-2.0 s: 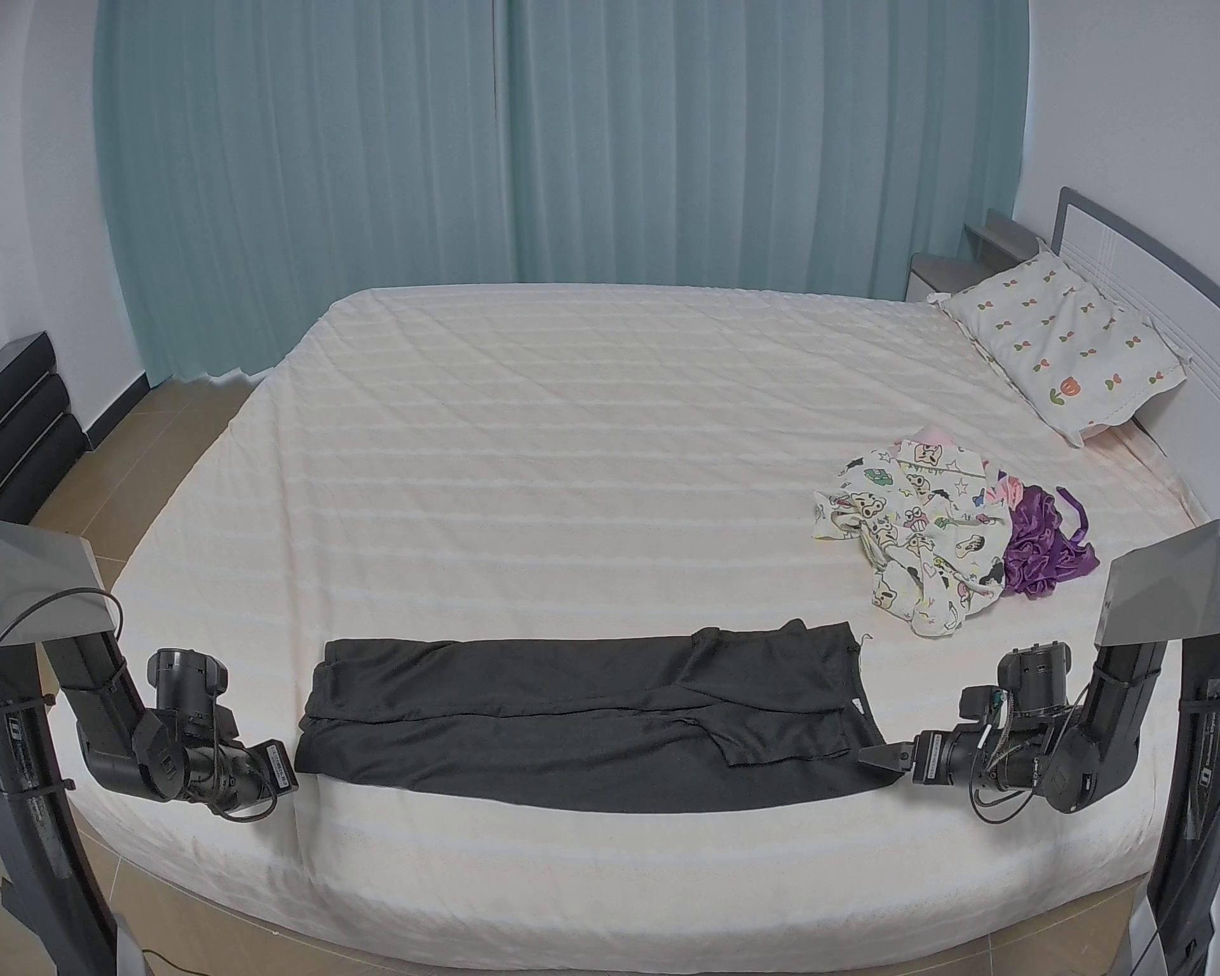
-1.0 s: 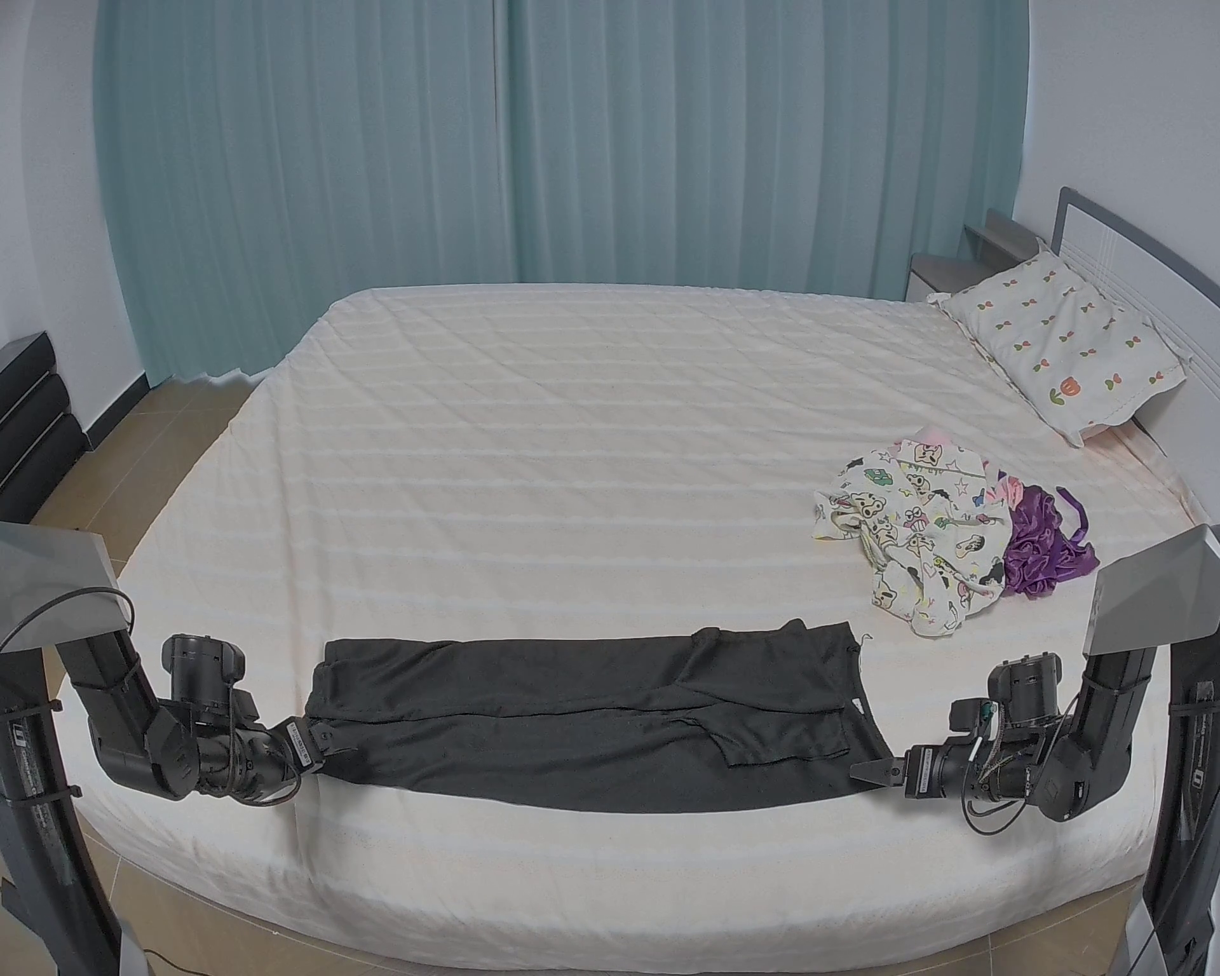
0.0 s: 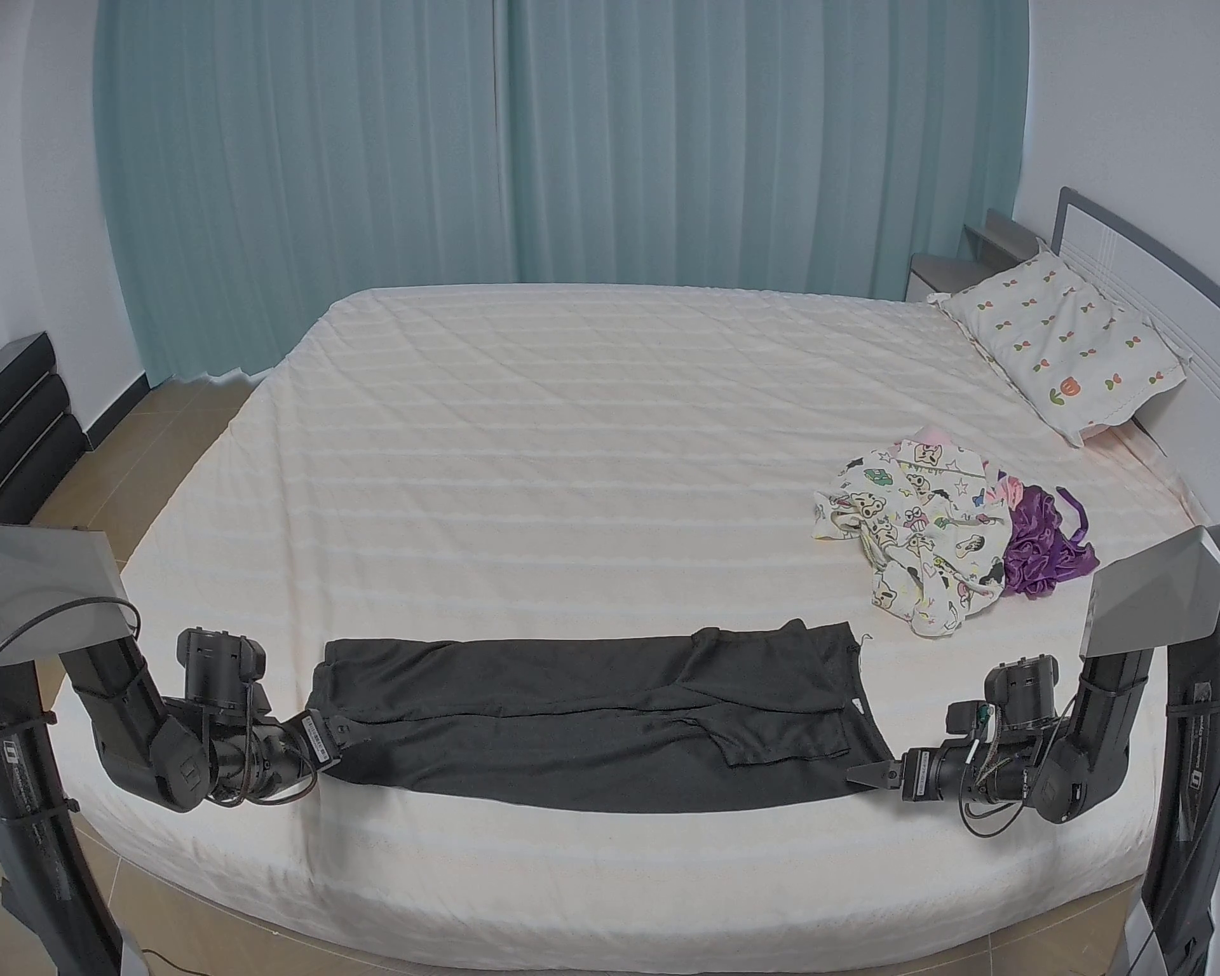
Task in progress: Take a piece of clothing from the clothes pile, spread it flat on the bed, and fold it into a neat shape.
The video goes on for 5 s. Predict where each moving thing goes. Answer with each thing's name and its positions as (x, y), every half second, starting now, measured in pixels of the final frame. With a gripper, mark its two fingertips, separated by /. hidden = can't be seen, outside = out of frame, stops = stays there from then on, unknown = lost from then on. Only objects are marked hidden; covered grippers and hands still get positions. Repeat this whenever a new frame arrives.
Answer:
robot's left gripper: (297, 768)/(362, 733) (305, 778)/(371, 747) (328, 771)/(332, 770) (324, 780)/(328, 778) (311, 795)/(328, 789) (296, 798)/(360, 767) (288, 754)/(336, 702) stops
robot's right gripper: (851, 770)/(908, 771) (850, 770)/(907, 771) (839, 774)/(896, 773) (881, 790)/(885, 790) (889, 786)/(905, 785) (841, 735)/(900, 753) (745, 736)/(808, 778) (735, 727)/(799, 769) (735, 722)/(801, 761) (752, 727)/(797, 752) (780, 744)/(784, 746)

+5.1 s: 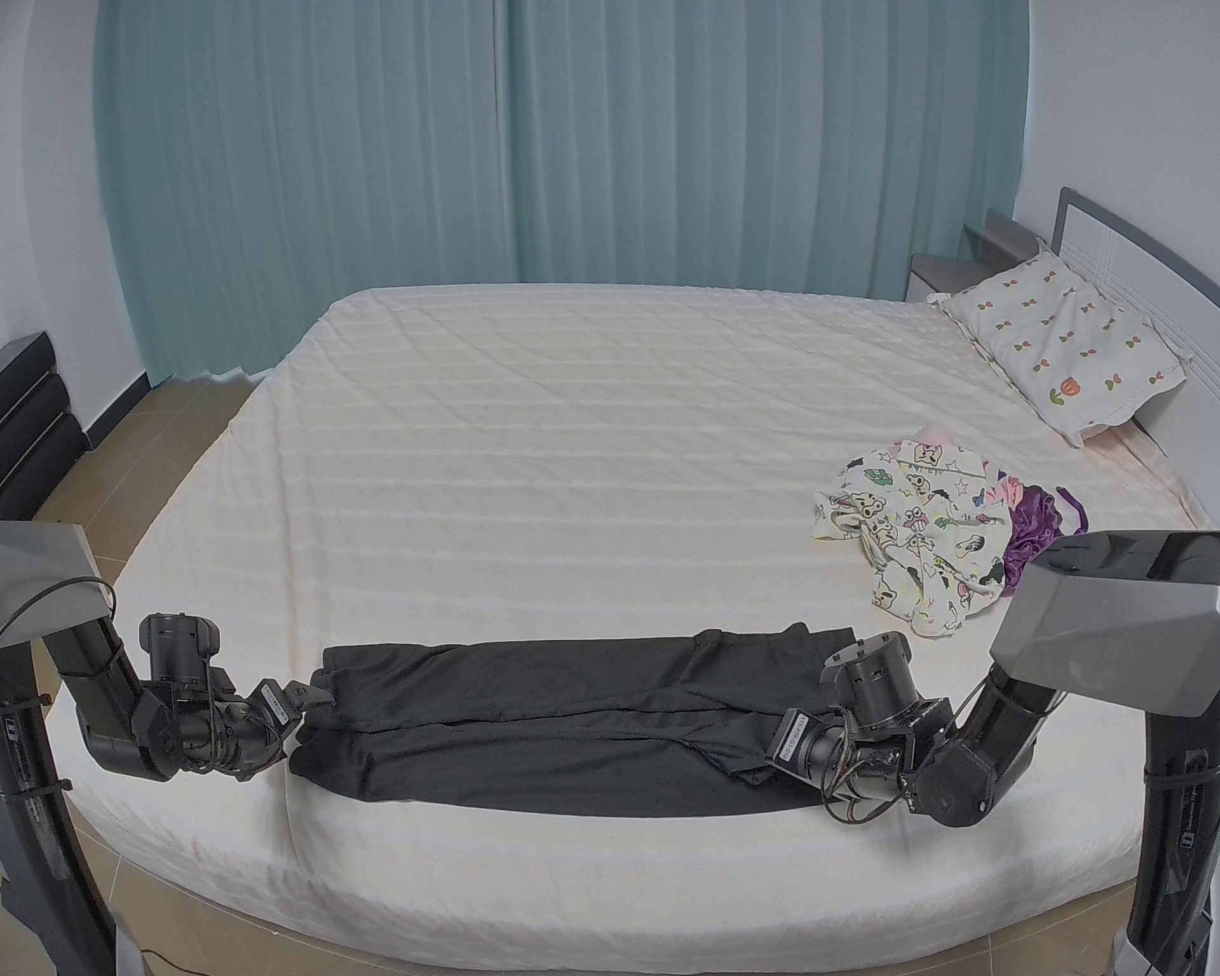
robot's left gripper: (283, 752)/(329, 700) (283, 752)/(329, 700) (283, 752)/(329, 700) (283, 750)/(329, 699) (280, 727)/(327, 674) (298, 645)/(347, 591) (317, 663)/(370, 616) (319, 670)/(366, 634) (323, 640)/(326, 637) (321, 629)/(323, 626) (302, 656)/(347, 603)
robot's right gripper: (776, 747)/(780, 749) (768, 760)/(796, 773) (766, 702)/(834, 742) (766, 688)/(832, 727) (784, 646)/(834, 697) (788, 666)/(836, 717) (782, 672)/(830, 723) stops

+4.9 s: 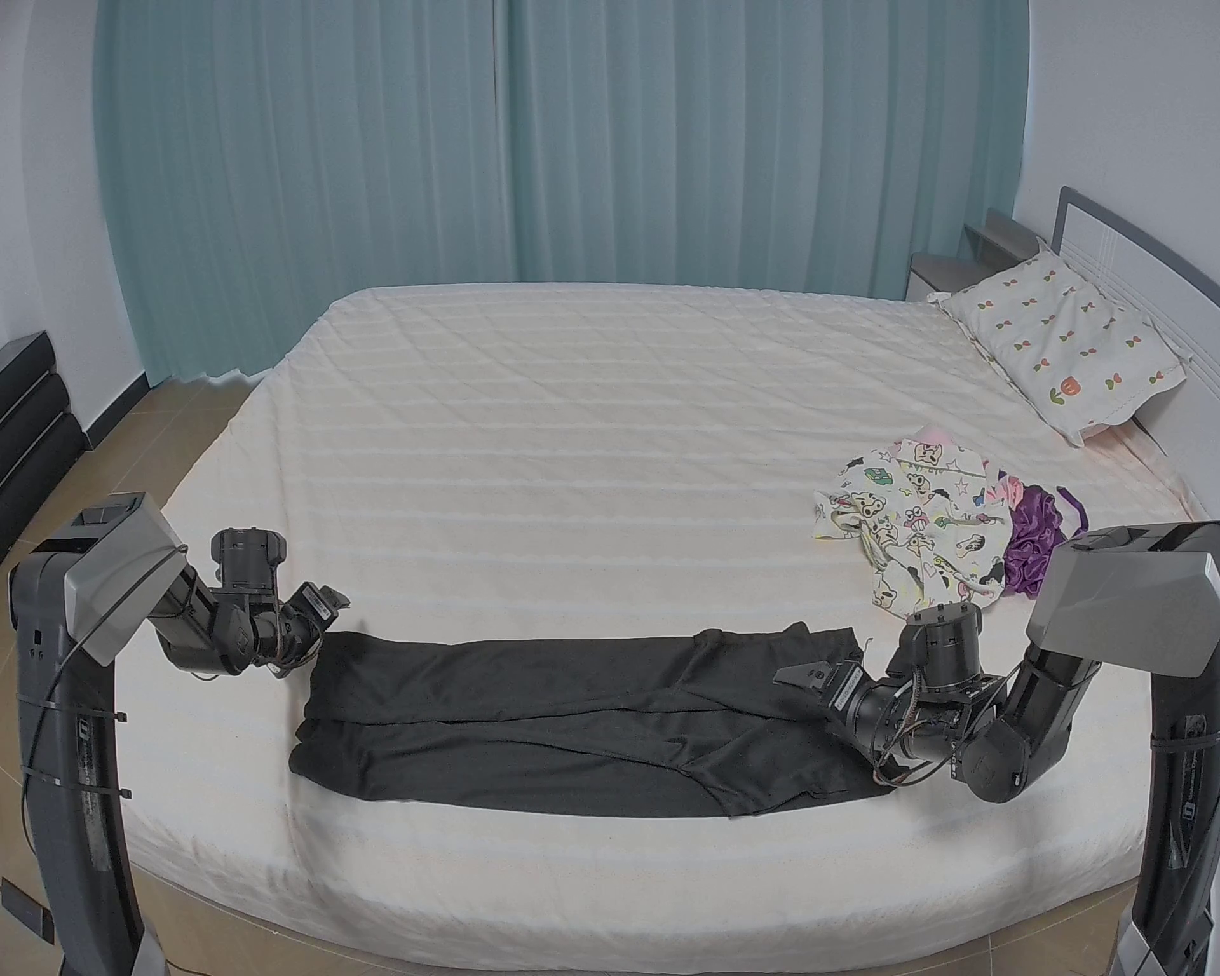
black trousers: (599, 724) (599, 724) (599, 724) (599, 724) (599, 724) (598, 724) (592, 727) (577, 732) (568, 734) (559, 734) (539, 736)
robot's left gripper: (305, 650)/(344, 605) (310, 680)/(362, 639) (307, 696)/(363, 661) (314, 700)/(372, 670) (316, 709)/(376, 686) (341, 700)/(346, 699) (318, 692)/(322, 690) (285, 674)/(289, 671) (279, 667)/(283, 663) (340, 672)/(345, 669) (414, 666)/(421, 663)

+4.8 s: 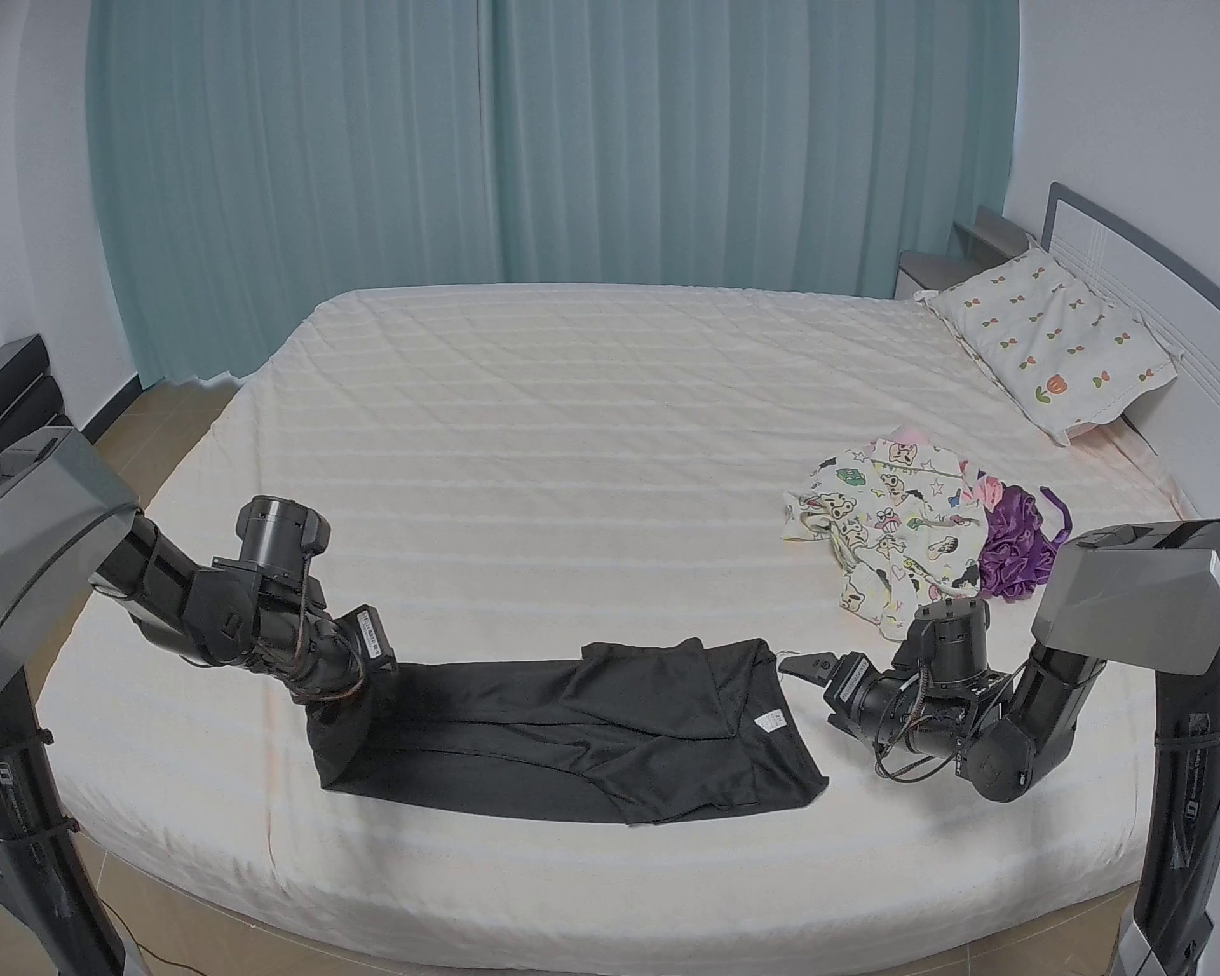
black trousers: (555, 734) (521, 740) (486, 748) (463, 753) (464, 743) (474, 722) (501, 721) (554, 725) (609, 731) (627, 729) (631, 726)
robot's left gripper: (380, 671)/(386, 668) (461, 671)/(467, 669) (523, 685)/(529, 682) (512, 712)/(574, 680) (483, 717)/(554, 662) (415, 721)/(470, 654) (363, 701)/(405, 629) stops
robot's right gripper: (785, 664)/(832, 715) (787, 664)/(833, 716) (784, 669)/(830, 720) (783, 671)/(829, 721) (783, 672)/(830, 722) (777, 673)/(825, 723) (719, 654)/(774, 701) (637, 649)/(704, 694) (602, 636)/(672, 678) (676, 587)/(737, 631) (733, 581)/(789, 626)

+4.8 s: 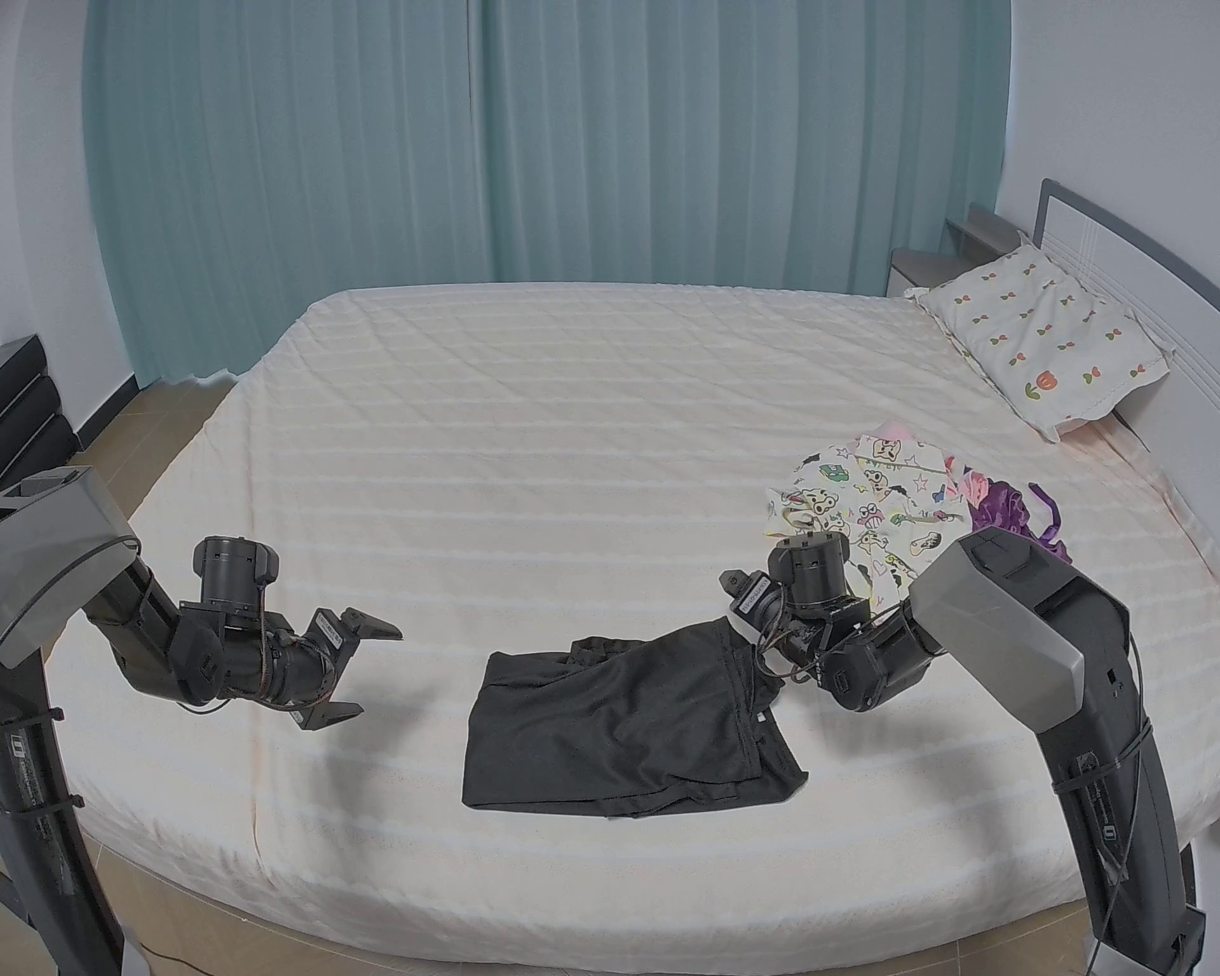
robot's right gripper: (729, 576)/(785, 621) (728, 649)/(792, 678) (707, 756)/(768, 745) (698, 757)/(757, 746) (755, 774)/(759, 773) (786, 781)/(789, 780) (769, 776)/(809, 767) (723, 629)/(779, 642) (677, 618)/(737, 637) (708, 632)/(713, 634) (741, 615)/(744, 617)

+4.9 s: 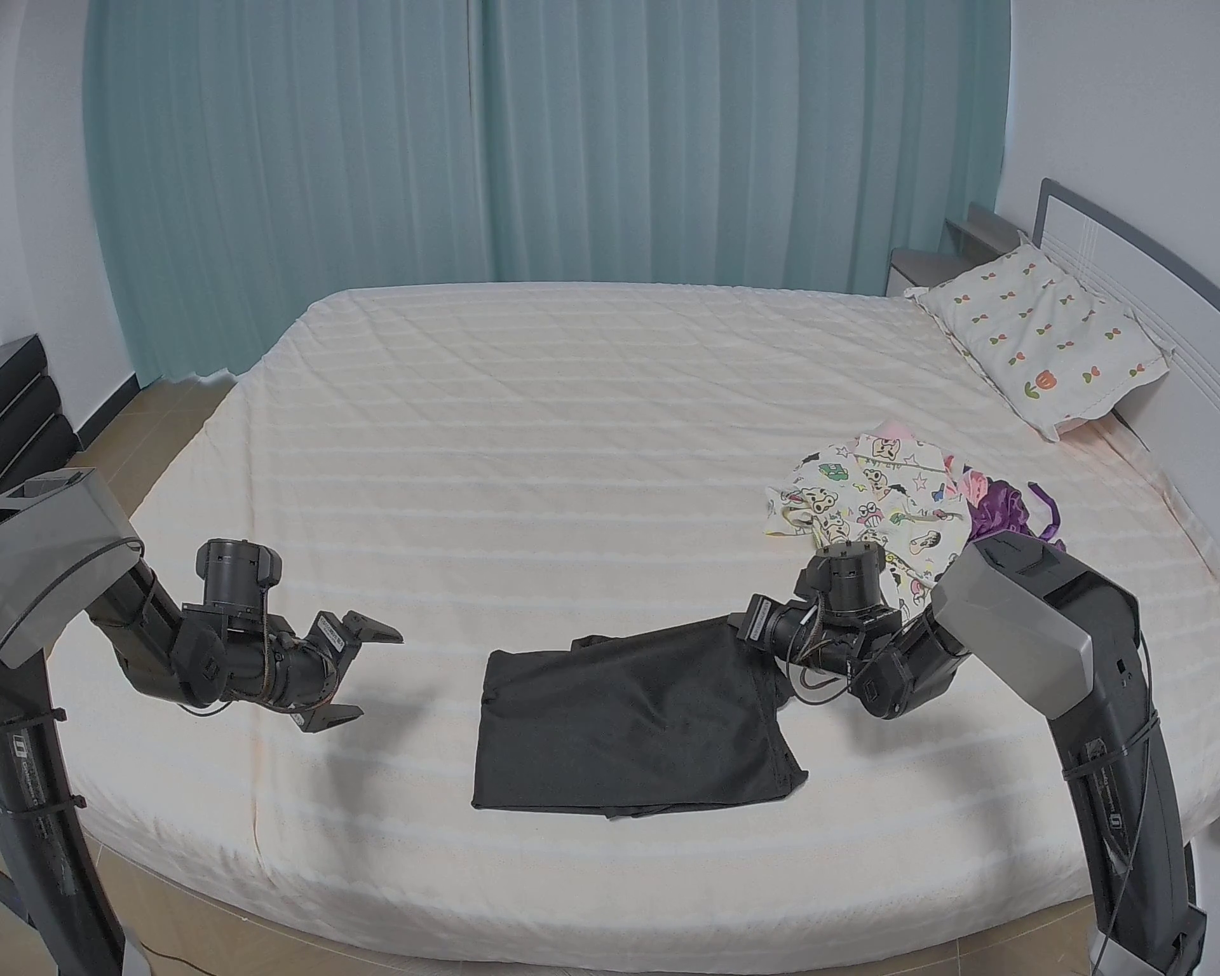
black trousers: (637, 722) (638, 722) (639, 722) (639, 739) (640, 765) stops
robot's left gripper: (359, 709)/(398, 639) (359, 709)/(398, 639) (359, 708)/(398, 637) (358, 711)/(399, 643) (389, 727)/(442, 667) (449, 717)/(516, 691) (475, 755)/(549, 748) (479, 757)/(553, 752) (504, 759)/(569, 758) (518, 765)/(523, 764) (495, 754)/(499, 752)
robot's right gripper: (733, 616)/(736, 617) (753, 618)/(756, 619) (738, 612)/(791, 638) (754, 664)/(814, 689) (765, 693)/(824, 713) (777, 713)/(834, 734) stops

